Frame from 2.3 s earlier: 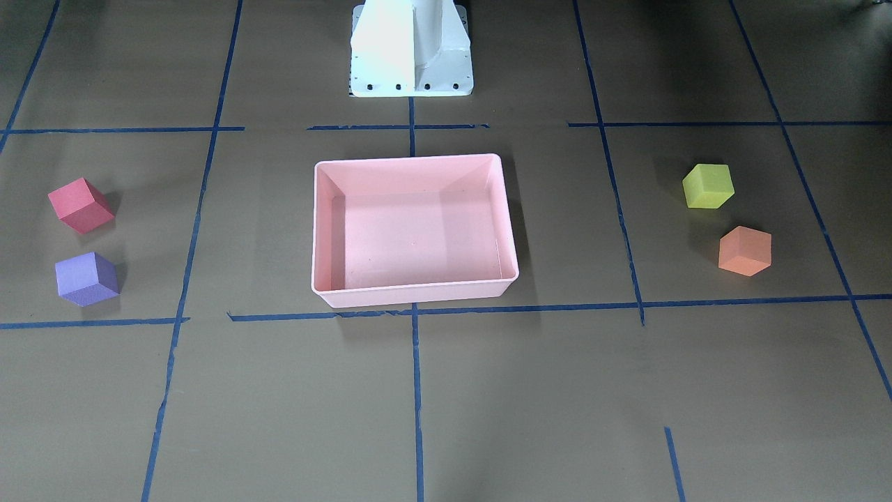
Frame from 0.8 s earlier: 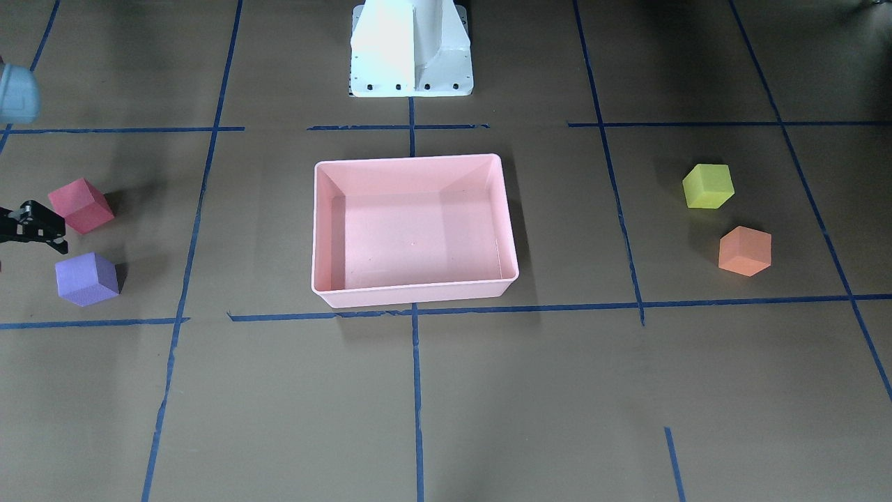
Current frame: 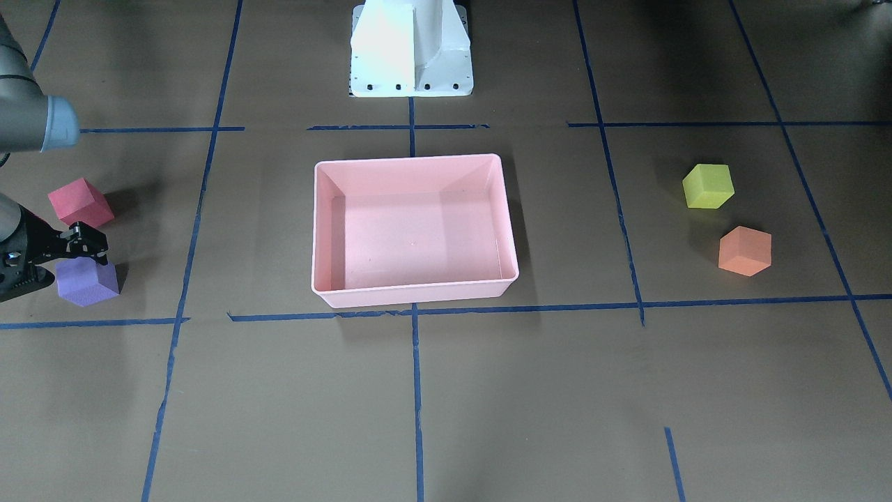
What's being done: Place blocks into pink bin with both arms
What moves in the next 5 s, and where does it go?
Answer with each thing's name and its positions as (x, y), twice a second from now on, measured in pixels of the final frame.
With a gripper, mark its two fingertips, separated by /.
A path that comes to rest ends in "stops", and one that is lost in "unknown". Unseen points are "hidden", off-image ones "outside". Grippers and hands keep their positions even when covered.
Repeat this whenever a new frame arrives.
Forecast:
purple block: (86, 279) (86, 281) (169, 259) (252, 237) (334, 216) (405, 207) (437, 207) (454, 209) (470, 212) stops
orange block: (744, 251) (744, 251) (744, 251) (744, 251) (744, 251) (744, 251) (744, 251) (744, 251) (743, 251) (731, 257) (687, 253)
robot's left gripper: outside outside outside outside outside outside (877, 220)/(822, 205) (795, 253)/(747, 239) (760, 267)/(714, 254) (742, 270)/(712, 261) (715, 286)/(689, 281)
robot's right gripper: (104, 261)/(49, 280) (106, 271)/(68, 285) (127, 271)/(90, 283) (232, 262)/(195, 267) (356, 212)/(320, 209) (418, 177)/(378, 172) (408, 178)/(353, 176) (364, 183)/(307, 183) (355, 184)/(298, 184) (349, 184)/(292, 185) (321, 181)/(262, 186)

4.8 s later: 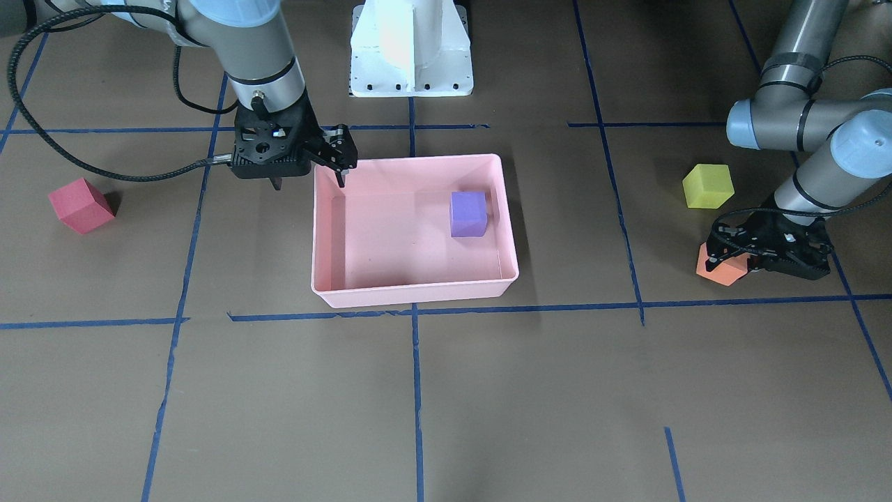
red block: (81, 205) (81, 205) (81, 205) (81, 205) (81, 205) (85, 206) (98, 208) (110, 209) (155, 204) (251, 187) (347, 170)
orange block: (723, 261) (635, 243) (547, 226) (476, 225) (411, 231) (371, 236) stops
robot's left gripper: (730, 277)/(704, 270) (684, 291)/(657, 288) (579, 245)/(549, 248) (476, 221)/(444, 226) (479, 214)/(426, 223) (480, 214)/(426, 222) (480, 214)/(427, 222) (486, 213)/(432, 220) (540, 205)/(487, 200) (631, 205)/(577, 192) (723, 198)/(669, 183)
robot's right gripper: (339, 183)/(281, 186) (286, 178)/(226, 186) (203, 164)/(140, 179) (135, 157)/(73, 176) (105, 172)/(48, 193) (98, 189)/(46, 211) (105, 195)/(62, 214) (113, 198)/(80, 213) (162, 204)/(129, 216) (260, 186)/(223, 192) (370, 161)/(332, 162)

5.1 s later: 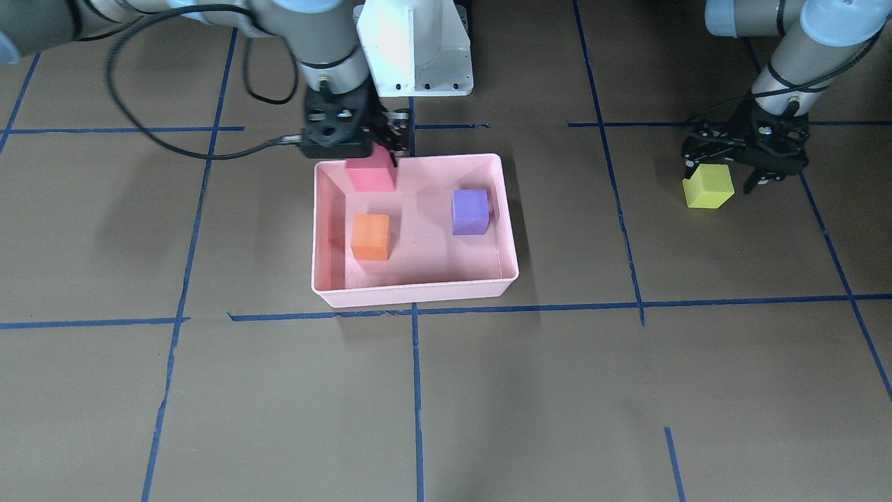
red block: (371, 166) (402, 200) (413, 211) stops
yellow block: (708, 185) (708, 185) (708, 185) (708, 185) (707, 185) (675, 187) (603, 176) (536, 194) (478, 225) (443, 244) (443, 244)
robot's left gripper: (736, 194)/(683, 180) (758, 189)/(709, 182) (743, 198)/(701, 194) (722, 190)/(682, 186) (709, 190)/(684, 188) (686, 191)/(661, 188) (613, 181)/(583, 178) (514, 179)/(481, 178) (454, 207)/(408, 206) (530, 215)/(473, 209) (694, 223)/(636, 206)
robot's right gripper: (394, 163)/(357, 163) (441, 168)/(387, 166) (434, 171)/(381, 169) (426, 174)/(374, 172) (412, 169)/(359, 169) (371, 181)/(315, 185) (282, 178)/(223, 191) (165, 179)/(101, 198) (88, 174)/(22, 197) (24, 164)/outside outside

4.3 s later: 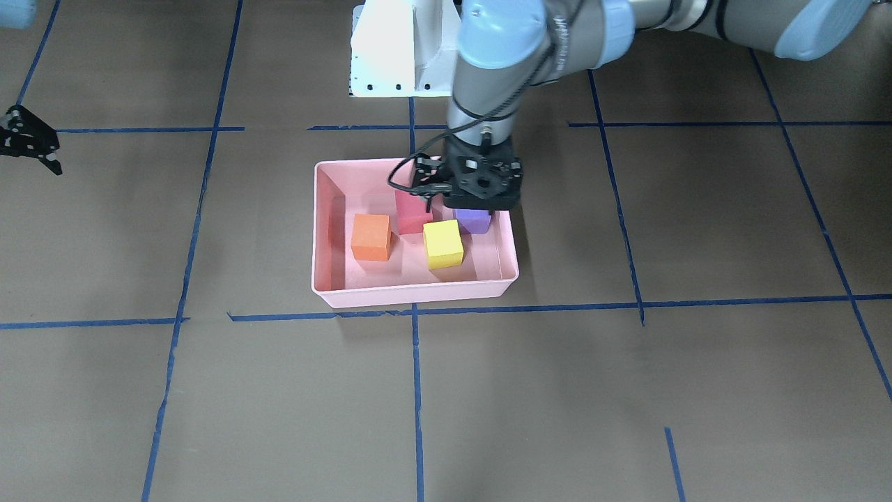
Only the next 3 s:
robot's left gripper: (483, 214)/(426, 211) (618, 218)/(560, 206) (814, 217)/(753, 201) outside/(875, 160) outside/(891, 139) stops
robot's right gripper: (55, 170)/outside outside outside outside stops

